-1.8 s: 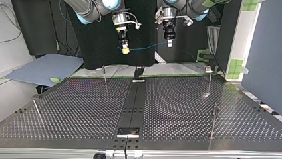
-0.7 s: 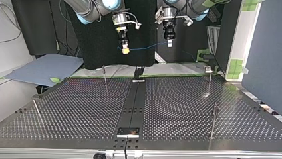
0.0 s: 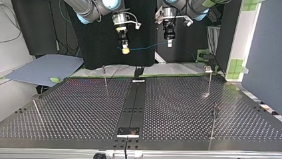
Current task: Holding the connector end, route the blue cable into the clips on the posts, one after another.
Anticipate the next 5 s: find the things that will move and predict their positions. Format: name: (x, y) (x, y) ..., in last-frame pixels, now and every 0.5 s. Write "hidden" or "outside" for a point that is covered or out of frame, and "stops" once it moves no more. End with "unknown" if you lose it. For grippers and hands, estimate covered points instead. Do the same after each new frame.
blue cable: (156, 44) (156, 44) (156, 44) (156, 44) (156, 44) (156, 44) (156, 44) (157, 43) (156, 40) (157, 39) (159, 40)
robot's left gripper: (170, 46) (170, 46) (170, 46) (170, 46) (170, 46) (170, 46) (170, 46) (170, 46) (171, 39) (170, 39) (168, 40)
robot's right gripper: (126, 50) (126, 50) (126, 50) (126, 50) (126, 50) (126, 50) (126, 50) (126, 50) (126, 49) (126, 45) (135, 50)

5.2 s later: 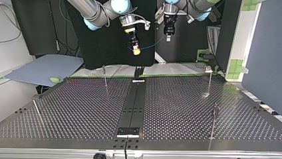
blue cable: (159, 41) (164, 51) (169, 61) (175, 69) (180, 74) (186, 80) (193, 87) (198, 91) (203, 94) (205, 99) (207, 103)
robot's left gripper: (169, 40) (176, 53) (190, 68) (196, 75) (204, 78) (210, 84) (219, 90) (228, 97) (232, 103) (237, 109) (238, 115)
robot's right gripper: (136, 51) (137, 59) (138, 63) (143, 69) (148, 76) (154, 84) (161, 94) (166, 94) (170, 96) (172, 100) (173, 103)

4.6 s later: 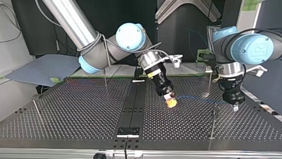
blue cable: (206, 100) (207, 103) (207, 105) (207, 110) (207, 112) (205, 113) stops
robot's left gripper: (236, 109) (237, 117) (233, 121) (236, 127) (234, 129) (235, 132) (236, 133) (235, 131) (235, 121) (231, 106) (224, 93)
robot's right gripper: (172, 100) (173, 103) (170, 106) (169, 108) (166, 114) (161, 119) (158, 121) (157, 120) (158, 120) stops

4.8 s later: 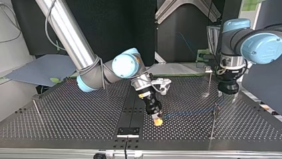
robot's left gripper: (227, 98) (223, 88) (223, 89) (223, 90) (219, 94) (218, 94) (218, 94) (211, 96) (205, 102) (202, 112) (201, 118)

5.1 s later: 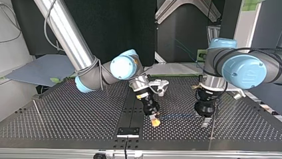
blue cable: (203, 114) (203, 114) (203, 115) (203, 115) (203, 115) (203, 115) (204, 111) (203, 109) (202, 108) (200, 107) (197, 105)
robot's left gripper: (201, 120) (205, 122) (204, 121) (204, 122) (204, 122) (202, 122) (190, 115) (181, 109) (172, 101) (168, 97) (161, 90)
robot's right gripper: (157, 120) (157, 119) (157, 119) (158, 118) (158, 118) (156, 113) (152, 106) (149, 101) (148, 97) (143, 93) (139, 87)

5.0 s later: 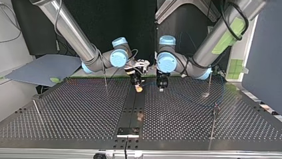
blue cable: (197, 105) (194, 104) (191, 102) (188, 98) (184, 95) (181, 92) (177, 88) (174, 83) (170, 79) (167, 81) (165, 82)
robot's left gripper: (161, 90) (156, 83) (150, 77) (145, 70) (140, 65) (134, 59) (129, 56) (125, 54) (123, 52) (118, 57) (116, 60)
robot's right gripper: (139, 87) (134, 81) (130, 75) (126, 70) (122, 64) (119, 59) (112, 58) (104, 58) (97, 59) stops

